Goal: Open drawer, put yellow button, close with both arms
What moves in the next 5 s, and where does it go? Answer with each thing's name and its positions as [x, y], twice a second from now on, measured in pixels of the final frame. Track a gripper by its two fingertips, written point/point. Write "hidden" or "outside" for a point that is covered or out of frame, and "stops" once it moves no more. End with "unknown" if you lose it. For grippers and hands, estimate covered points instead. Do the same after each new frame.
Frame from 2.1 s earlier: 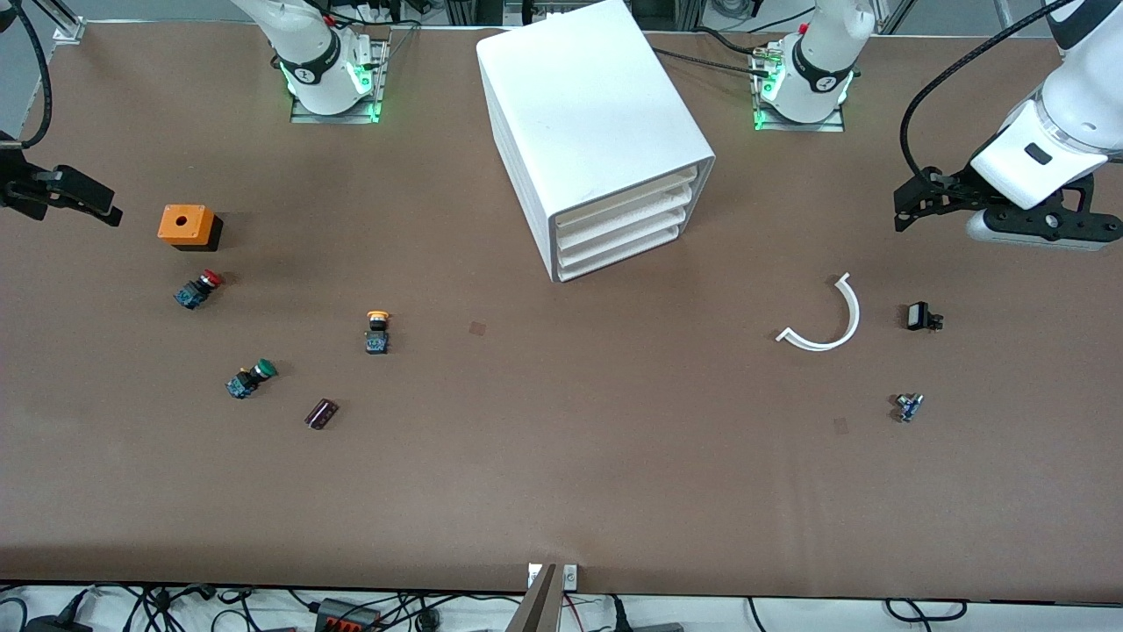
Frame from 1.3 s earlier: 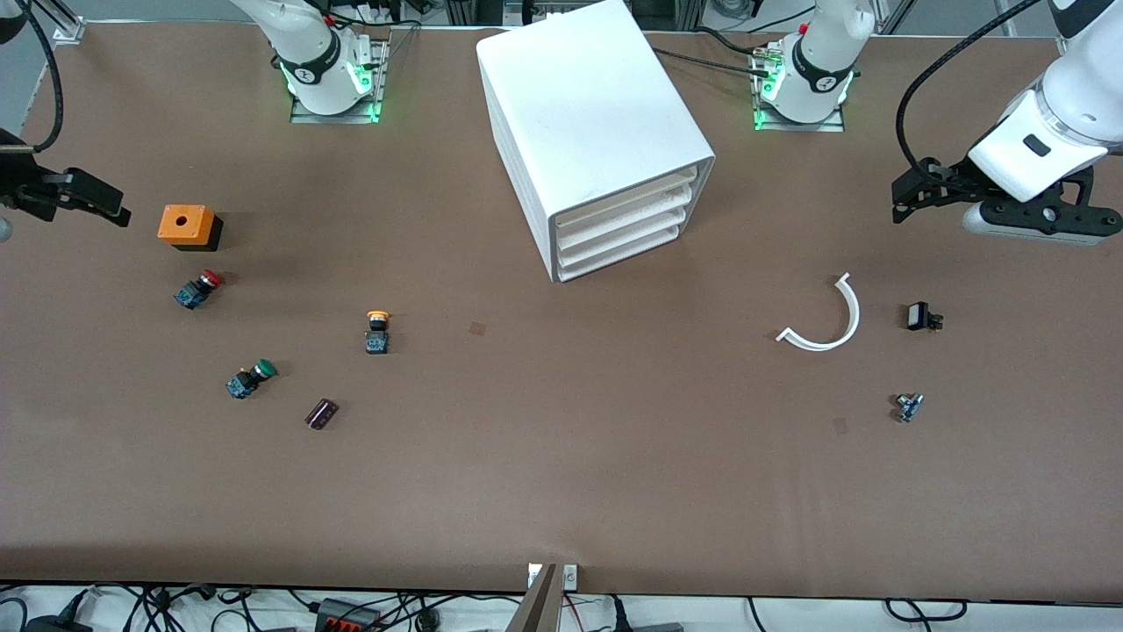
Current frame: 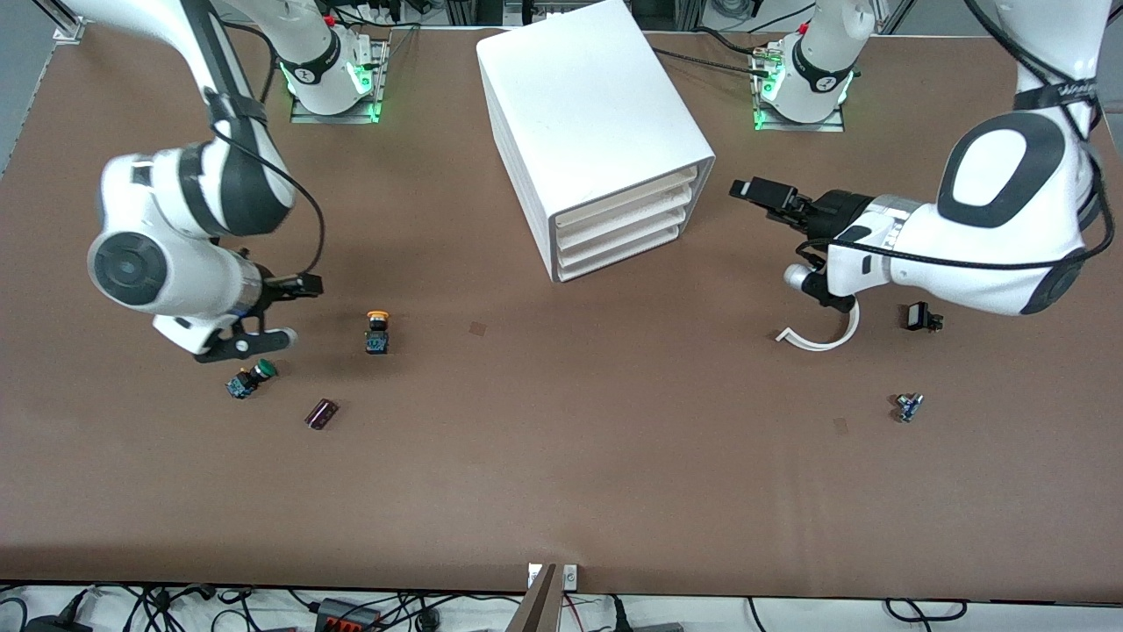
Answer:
yellow push button: [377, 332] [377, 332] [377, 332] [377, 332] [377, 332] [364, 343] [367, 339] [411, 329] [519, 275] [599, 236] [633, 226]
white drawer: [625, 190] [625, 190] [625, 190] [625, 190] [625, 190] [625, 190] [634, 206] [645, 223] stops
robot's left gripper: [733, 188]/[767, 211] [700, 219]/[708, 248] [671, 215]/[669, 234] [637, 196]/[637, 213] [626, 190]/[626, 203] [627, 190]/[627, 195] [642, 220]/[641, 225] [660, 252]/[660, 257] [677, 258]/[677, 274] [728, 262]/[742, 273] [777, 288]/[821, 286]
robot's right gripper: [256, 301]/[310, 292] [316, 328]/[364, 318] [340, 331]/[386, 324] [350, 334]/[390, 329] [362, 333]/[382, 331] [351, 346]/[373, 343] [356, 348]/[379, 343] [393, 331]/[419, 323] [506, 274]/[531, 265] [591, 234]/[615, 226] [615, 233]/[637, 225]

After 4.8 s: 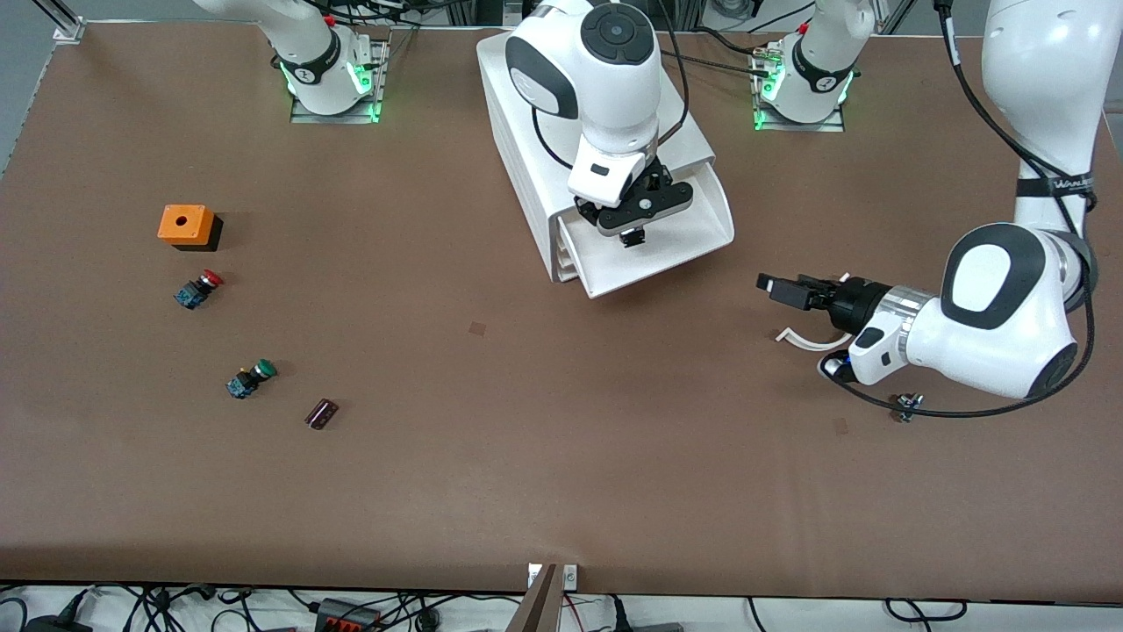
white drawer: [646, 225] [646, 225] [646, 225] [646, 225] [646, 225] [641, 218] [630, 199] [625, 190] stops
robot's left gripper: [758, 279]/[794, 280] [815, 310]/[868, 308] [815, 347]/[866, 343] [791, 351]/[841, 334] [685, 328]/[733, 307] [637, 277]/[684, 260] [617, 238]/[664, 223] [609, 220]/[657, 206] [633, 238]/[682, 225] [746, 290]/[804, 287] [850, 281]/[918, 289]
robot's right gripper: [612, 230]/[635, 222] [624, 236]/[646, 229] [601, 229]/[649, 215] [483, 282]/[547, 280] [260, 364]/[324, 374] [164, 356]/[227, 369] [93, 315]/[155, 328] [37, 273]/[110, 280] [28, 260]/[101, 267] [47, 240]/[117, 247] [47, 237]/[119, 244]

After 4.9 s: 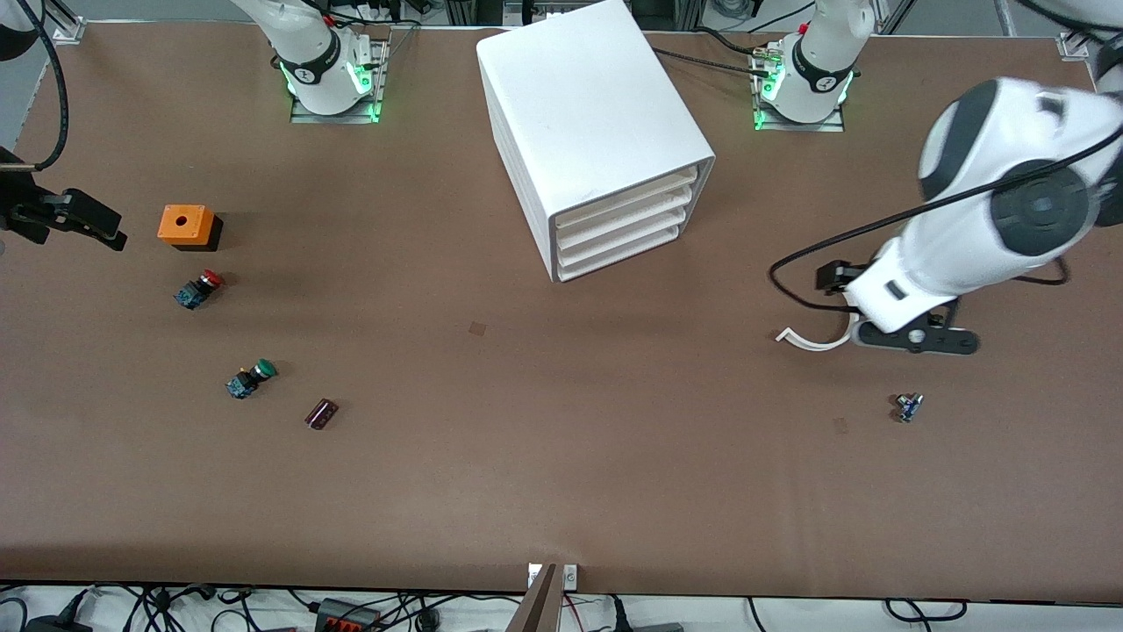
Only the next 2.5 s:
robot's left gripper: [832, 287]/[898, 294] [922, 237]/[992, 252] [924, 238]/[994, 253] [919, 228]/[990, 242] [909, 224]/[980, 240] [909, 224]/[980, 239]

